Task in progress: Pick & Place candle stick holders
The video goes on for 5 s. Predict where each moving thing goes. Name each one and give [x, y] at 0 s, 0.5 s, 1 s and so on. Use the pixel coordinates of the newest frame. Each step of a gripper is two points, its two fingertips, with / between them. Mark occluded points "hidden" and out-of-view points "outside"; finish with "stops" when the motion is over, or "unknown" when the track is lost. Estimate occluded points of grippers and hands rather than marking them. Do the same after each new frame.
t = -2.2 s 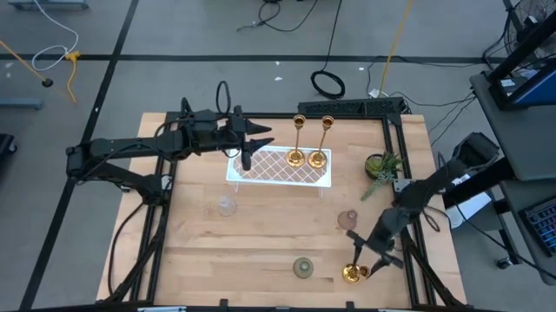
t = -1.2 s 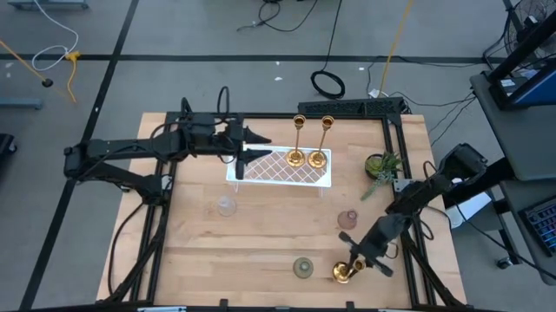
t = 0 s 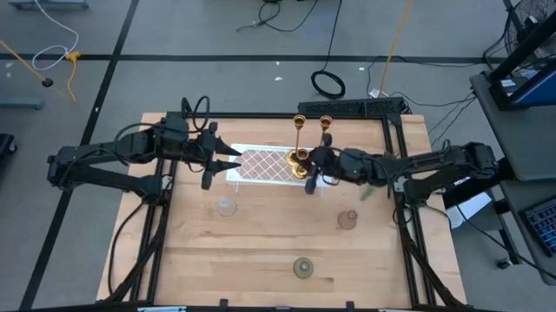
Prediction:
robot's left gripper: [241, 155]/[241, 164] [241, 155]/[241, 163] [241, 155]/[241, 163] [241, 155]/[241, 163] [241, 155]/[241, 163] [241, 154]/[241, 163] [241, 154]/[241, 163] [232, 173]/[230, 182] [225, 199]/[221, 207] [222, 197]/[221, 205] [221, 197]/[221, 204]
robot's right gripper: [291, 156]/[292, 155] [292, 160]/[293, 158] [292, 163]/[294, 158] [292, 170]/[295, 163] [297, 171]/[300, 164] [301, 172]/[303, 165] [308, 176]/[311, 170] [317, 192]/[319, 185] [315, 209]/[316, 197] stops

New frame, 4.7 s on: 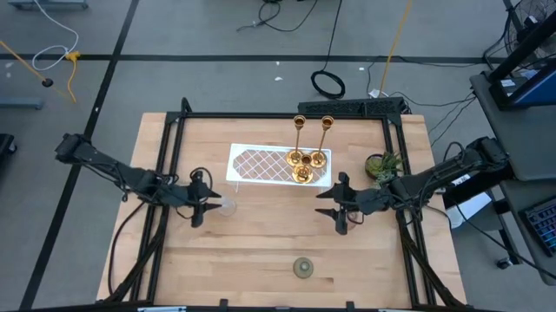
clear bluish glass candle holder: [226, 206] [226, 206] [226, 206] [226, 206] [226, 206] [225, 206] [226, 202] [234, 185] [241, 168] [244, 157] [243, 153]
robot's left gripper: [221, 197]/[221, 205] [223, 196]/[223, 204] [220, 197]/[220, 204] [219, 197]/[219, 207] [222, 196]/[224, 208] [227, 196]/[230, 207] [234, 202]/[235, 209] [246, 200]/[247, 208] [254, 168]/[257, 176] [249, 145]/[253, 152] [246, 145]/[252, 153]

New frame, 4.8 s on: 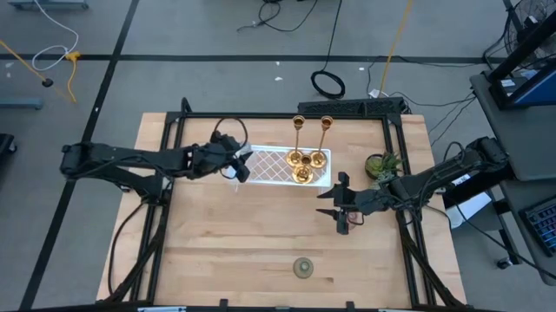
green glass candle holder: [303, 268] [303, 268] [303, 268] [303, 268] [303, 268] [302, 269] [301, 268] [290, 252] [274, 213] [267, 184] [268, 174]
robot's left gripper: [247, 146]/[252, 152] [245, 145]/[252, 155] [241, 144]/[249, 155] [236, 143]/[244, 154] [230, 139]/[238, 151] [222, 134]/[229, 145] [223, 136]/[230, 147] [223, 136]/[230, 147] [225, 139]/[231, 151] stops
robot's right gripper: [316, 209]/[317, 198] [317, 214]/[317, 203] [313, 232]/[311, 220] [310, 255]/[303, 242] [318, 271]/[309, 259] [311, 273]/[303, 261] [301, 276]/[294, 264] [289, 260]/[285, 250] [274, 223]/[274, 212] [257, 184]/[261, 173] [260, 173]/[264, 163]

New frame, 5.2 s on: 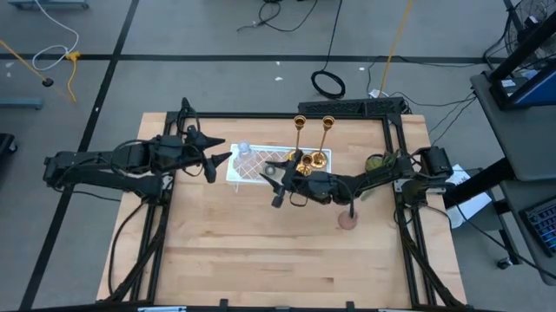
green glass candle holder: [270, 172] [271, 171] [271, 170] [270, 169] [270, 169] [270, 169] [270, 169] [270, 169] [270, 168] [268, 165] [265, 162]
robot's left gripper: [225, 140]/[231, 152] [225, 141]/[231, 152] [225, 141]/[231, 152] [225, 141]/[231, 152] [229, 147]/[233, 161] [248, 162]/[250, 177] [249, 162]/[251, 177] [248, 164]/[250, 179] [265, 164]/[268, 179] [272, 156]/[278, 169] [257, 148]/[265, 160]
robot's right gripper: [260, 171]/[265, 162] [261, 171]/[266, 160] [262, 167]/[270, 155] [261, 166]/[270, 152] [261, 169]/[269, 155] [261, 172]/[269, 157] [255, 182]/[259, 165] [267, 213]/[262, 195] [297, 230]/[288, 214] [302, 227]/[294, 211] [304, 227]/[296, 211]

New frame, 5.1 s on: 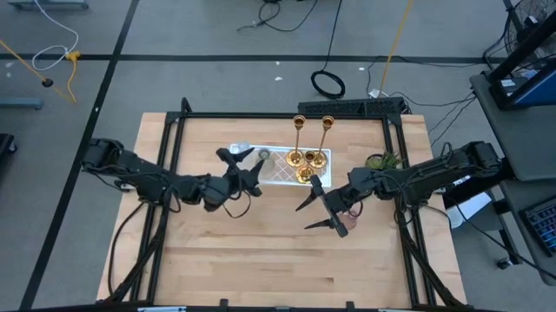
pink glass candle holder: [347, 219] [347, 219] [347, 219] [347, 219] [347, 219] [346, 218] [343, 217] [336, 216] [311, 204] [279, 186] [277, 174]
robot's left gripper: [255, 148]/[263, 159] [259, 145]/[266, 156] [257, 139]/[265, 150] [255, 142]/[264, 153] [253, 145]/[263, 156] [252, 145]/[262, 156] [250, 144]/[260, 155] [249, 146]/[259, 156] [224, 142]/[237, 151] [219, 141]/[233, 150] [219, 140]/[232, 150]
robot's right gripper: [304, 227]/[296, 211] [308, 234]/[300, 219] [322, 245]/[314, 231] [345, 236]/[340, 222] [351, 222]/[352, 209] [343, 222]/[343, 210] [338, 216]/[338, 208] [334, 217]/[334, 210] [299, 214]/[300, 205] [267, 186]/[271, 178] [268, 171]/[272, 164]

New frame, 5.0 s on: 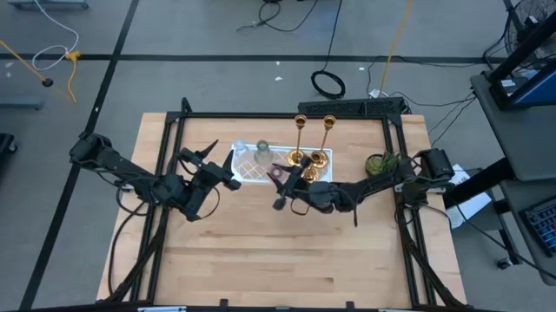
robot's left gripper: [219, 140]/[232, 150] [219, 140]/[232, 150] [219, 140]/[232, 150] [219, 140]/[232, 150] [219, 142]/[232, 151] [220, 146]/[233, 155] [208, 153]/[221, 165] [196, 146]/[206, 161] [200, 178]/[197, 196] [209, 185]/[205, 201] [207, 178]/[205, 194]
robot's right gripper: [268, 171]/[272, 164] [269, 164]/[274, 158] [268, 167]/[275, 156] [268, 165]/[278, 150] [269, 170]/[277, 153] [263, 188]/[265, 169] [293, 204]/[288, 185] [340, 200]/[334, 181] [361, 196]/[355, 177] [363, 199]/[357, 180] [360, 201]/[355, 184]

